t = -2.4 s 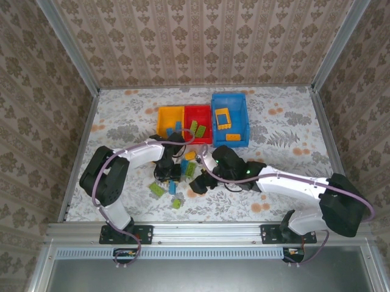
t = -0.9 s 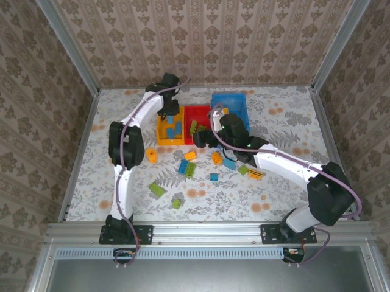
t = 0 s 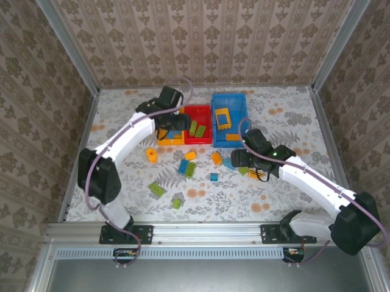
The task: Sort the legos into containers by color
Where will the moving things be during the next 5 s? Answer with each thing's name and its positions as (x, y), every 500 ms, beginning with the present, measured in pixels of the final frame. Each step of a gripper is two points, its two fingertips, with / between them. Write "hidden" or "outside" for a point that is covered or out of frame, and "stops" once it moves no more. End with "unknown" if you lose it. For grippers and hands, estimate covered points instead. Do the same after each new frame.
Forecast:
orange brick with black stripes: (255, 175) (255, 175) (255, 175) (249, 156) (241, 139) (224, 137) (222, 134) stops
robot's left gripper: (173, 124)/(186, 125) (202, 155)/(213, 160) (210, 152)/(220, 160) (209, 150)/(219, 159) (181, 132)/(195, 135) (174, 132)/(188, 132) (174, 140)/(189, 141) (167, 153)/(182, 153) (141, 191)/(158, 182) (149, 197)/(161, 186) (151, 196)/(156, 191)
robot's right gripper: (236, 157)/(255, 157) (258, 173)/(271, 184) (254, 165)/(257, 179) (253, 170)/(253, 175) (236, 131)/(240, 135) (222, 135)/(226, 137) (219, 132)/(227, 137) (221, 122)/(231, 126) (190, 187)/(200, 172) (187, 190)/(194, 171) (186, 189)/(193, 171)

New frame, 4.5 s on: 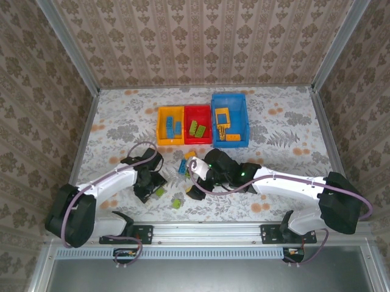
long green brick: (157, 190) (154, 193) (171, 166) (190, 138) (203, 119) (203, 121) (204, 122) (204, 122) (204, 122) (204, 122) hidden
rounded orange piece: (152, 156) (152, 156) (152, 156) (152, 156) (152, 156) (152, 156) (152, 156) (152, 156) hidden hidden (188, 137)
robot's left gripper: (148, 198)/(161, 186) (151, 196)/(156, 191) (161, 166)/(166, 162) (193, 122)/(199, 121) (197, 118)/(205, 117) (183, 121)/(193, 119) (129, 160)/(141, 155) (118, 173)/(132, 167) (117, 175)/(131, 169) (117, 175)/(131, 169) (135, 165)/(147, 161)
robot's right gripper: (187, 190)/(195, 172) (186, 189)/(193, 171) (193, 163)/(206, 148) (210, 123)/(228, 120) (215, 120)/(233, 118) (195, 138)/(212, 130) (157, 159)/(172, 149) (148, 160)/(164, 151) (146, 156)/(156, 152) (153, 160)/(159, 156) (179, 147)/(187, 143)

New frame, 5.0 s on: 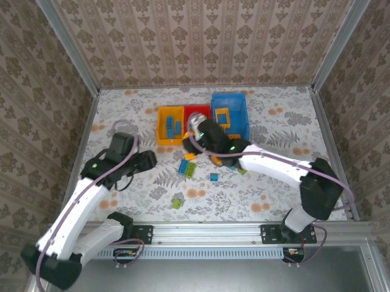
rounded orange piece: (188, 137) hidden (232, 131) hidden hidden hidden hidden hidden hidden (233, 131) (233, 131)
robot's left gripper: (140, 162)/(153, 159) (200, 132)/(213, 134) (201, 131)/(214, 133) (189, 141)/(203, 143) (194, 153)/(208, 157) (221, 162)/(236, 164) (221, 170)/(237, 168) (222, 168)/(235, 166) (225, 168)/(233, 167) (226, 173)/(230, 173) (225, 173)/(227, 174)
robot's right gripper: (185, 141)/(193, 137) (226, 118)/(235, 118) (230, 125)/(238, 126) (225, 121)/(237, 124) (230, 125)/(243, 127) (243, 148)/(262, 147) (249, 157)/(268, 155) (249, 158)/(268, 156) stops

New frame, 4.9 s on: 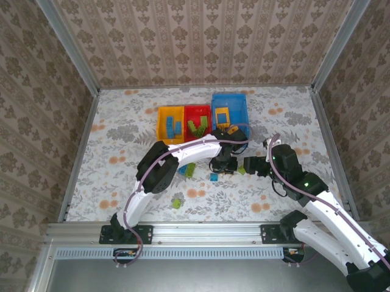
light blue wedge brick: hidden hidden (225, 170) (225, 170) (224, 170) (219, 164) (203, 151) (180, 136) (172, 131) stops
robot's left gripper: (225, 174)/(228, 174) (222, 174)/(227, 175) (218, 167)/(232, 170) (219, 167)/(233, 170) (222, 170)/(229, 172) (220, 168)/(227, 170) (188, 140)/(196, 139) (167, 127)/(174, 126) (167, 131)/(177, 129) (166, 133)/(180, 130) (167, 148)/(183, 148)
robot's right gripper: (247, 159)/(265, 157) (247, 159)/(265, 158) (247, 159)/(265, 158) (247, 159)/(266, 158) (247, 159)/(266, 158) (247, 159)/(266, 158) (223, 159)/(239, 153) (208, 151)/(223, 143) (209, 149)/(226, 143) (218, 158)/(236, 155) (209, 154)/(227, 158)

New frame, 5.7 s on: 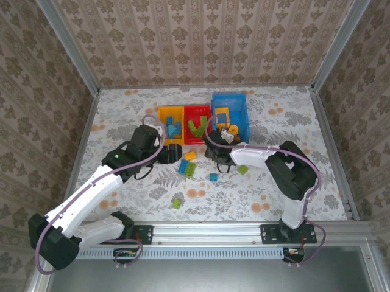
robot's left gripper: (163, 150)/(179, 150) (167, 150)/(182, 151) (187, 143)/(202, 146) (187, 144)/(202, 147) (178, 151)/(194, 154) (176, 159)/(193, 158) (178, 167)/(193, 167) (181, 179)/(197, 181) (185, 175)/(196, 177) (189, 179)/(196, 181) (190, 132)/(196, 132)
robot's right gripper: (211, 152)/(222, 156) (219, 150)/(227, 153) (232, 130)/(241, 132) (225, 132)/(238, 134) (224, 124)/(240, 126) (211, 154)/(228, 150) (211, 156)/(227, 152) (211, 158)/(226, 154) (213, 158)/(228, 154) (214, 158)/(229, 154) (215, 148)/(230, 145)

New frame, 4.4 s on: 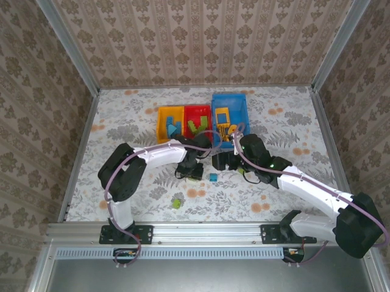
long green brick: (193, 173) hidden (194, 120) (196, 125) (194, 122) stops
robot's left gripper: (190, 177)/(196, 178) (189, 145)/(196, 144) (193, 119)/(199, 118) (192, 124)/(202, 122) (185, 119)/(194, 116) (156, 147)/(169, 144) (145, 155)/(159, 153) (144, 157)/(158, 155) (146, 157)/(159, 155) (167, 135)/(180, 135) (194, 126)/(207, 128)
robot's right gripper: (213, 158)/(229, 155) (215, 151)/(230, 148) (215, 140)/(231, 138) (216, 141)/(232, 140) (208, 153)/(223, 149) (184, 150)/(202, 149) (182, 150)/(200, 151) (188, 150)/(201, 152) (190, 151)/(200, 152) (206, 122)/(216, 124) (227, 103)/(236, 106)

